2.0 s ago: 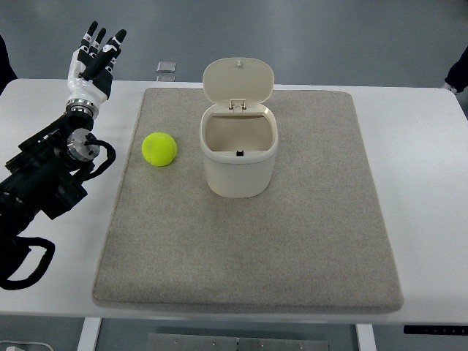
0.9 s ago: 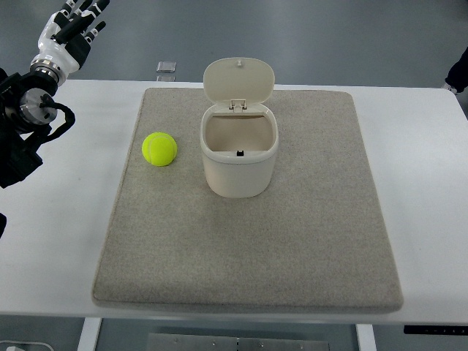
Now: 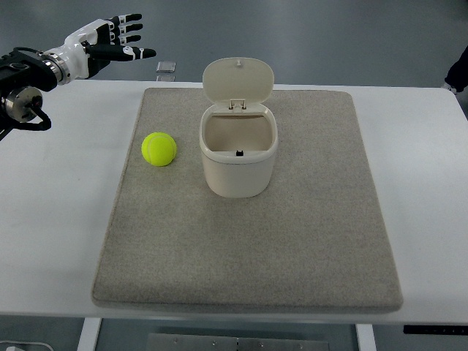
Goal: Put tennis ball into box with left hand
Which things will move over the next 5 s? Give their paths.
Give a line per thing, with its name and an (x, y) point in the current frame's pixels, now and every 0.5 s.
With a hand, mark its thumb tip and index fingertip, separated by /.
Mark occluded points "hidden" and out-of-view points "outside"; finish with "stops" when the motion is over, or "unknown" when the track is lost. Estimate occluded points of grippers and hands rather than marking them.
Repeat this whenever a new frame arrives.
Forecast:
left robot hand: (154, 53)/(140, 16) (162, 87)/(160, 42) (160, 130)/(170, 85) (153, 113)/(172, 65) (154, 134)/(176, 87) (159, 148)/(181, 103) (166, 158)/(190, 114) (161, 167)/(188, 125) (160, 168)/(187, 127) (159, 170)/(186, 129) (157, 169)/(184, 132)

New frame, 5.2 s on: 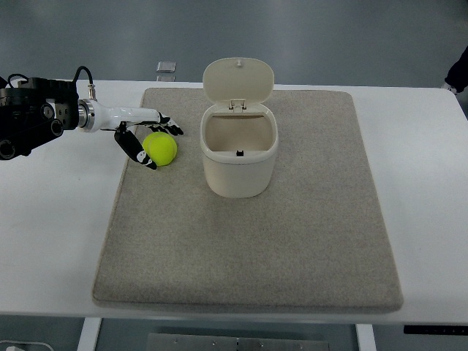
yellow tennis ball: (159, 149) (160, 148) (160, 143) (166, 118) (172, 95) hidden hidden hidden (341, 14) (333, 51) (296, 104)
left robot hand: (156, 168)/(183, 134) (161, 168)/(184, 142) (165, 161)/(181, 141) (174, 135)/(186, 114) (183, 111)/(192, 89) outside outside outside outside (344, 69)/(363, 37) (301, 123)/(326, 97)

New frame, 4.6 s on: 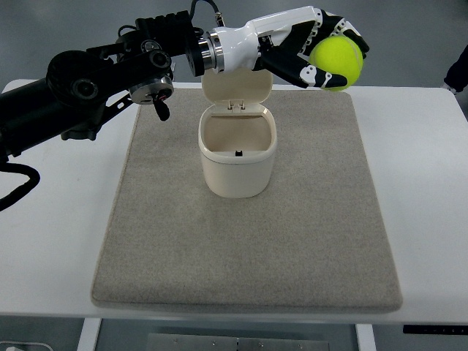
yellow tennis ball: (336, 64) (286, 113) (259, 116) (252, 117) (245, 119) (238, 121) (238, 116) (239, 116) (235, 128) (225, 151) (225, 150)
left robot hand: (346, 81)/(368, 50) (291, 133)/(316, 108) (263, 136)/(289, 113) (256, 138)/(281, 115) (249, 139)/(273, 117) (242, 141)/(265, 120) (243, 136)/(264, 114) (244, 136)/(268, 110) (247, 139)/(278, 104) (260, 128)/(293, 87) (285, 78)/(311, 34)

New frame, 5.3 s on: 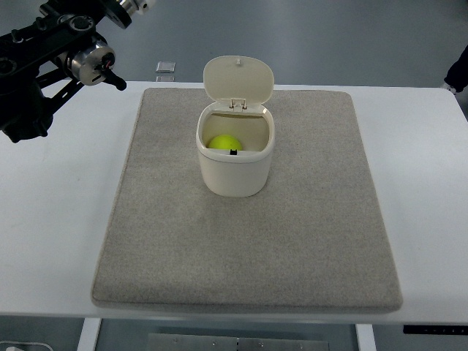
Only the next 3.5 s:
left robot hand: outside outside outside (128, 9)/(121, 0) (129, 25)/(115, 9) (125, 30)/(111, 15) (121, 30)/(104, 17) (121, 31)/(102, 17)

